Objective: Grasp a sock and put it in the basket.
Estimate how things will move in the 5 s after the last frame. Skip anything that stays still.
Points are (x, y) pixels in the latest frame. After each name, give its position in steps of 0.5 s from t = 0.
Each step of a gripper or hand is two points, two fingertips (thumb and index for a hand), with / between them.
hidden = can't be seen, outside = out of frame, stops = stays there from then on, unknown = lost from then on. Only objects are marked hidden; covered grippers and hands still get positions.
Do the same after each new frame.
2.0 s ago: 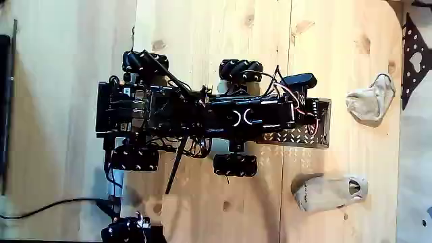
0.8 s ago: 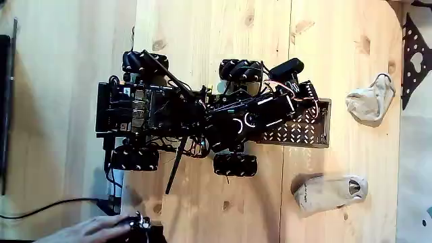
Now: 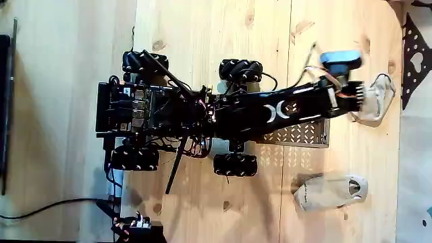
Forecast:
gripper: (354, 94)/(355, 94) (397, 75)/(397, 75) (409, 69)/(409, 69) (401, 70)/(413, 68) (386, 83)/(413, 79) (399, 96)/(426, 97) (390, 95)/(419, 97) (379, 104)/(404, 107) (356, 105)/(378, 103) (362, 98)/(384, 93) (361, 103)/(383, 99)

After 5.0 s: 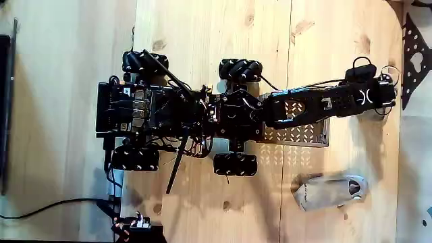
crumpled white sock: (373, 99) (384, 99) (385, 105) (366, 118) (341, 125) (316, 132) (303, 130) stops
human hand: outside outside outside outside outside (123, 242)/(142, 239) (111, 242)/(131, 241) (121, 242)/(149, 229) (123, 242)/(153, 227) (124, 242)/(153, 226) (119, 242)/(143, 226)
gripper: (361, 103)/(383, 99) (366, 106)/(366, 106) (389, 92)/(389, 92) (362, 108)/(363, 108) (322, 113)/(322, 113) (310, 126)/(312, 126) (324, 131)/(356, 125) (334, 125)/(334, 125) (302, 126)/(302, 126) (305, 133)/(305, 133) (307, 126)/(308, 126)

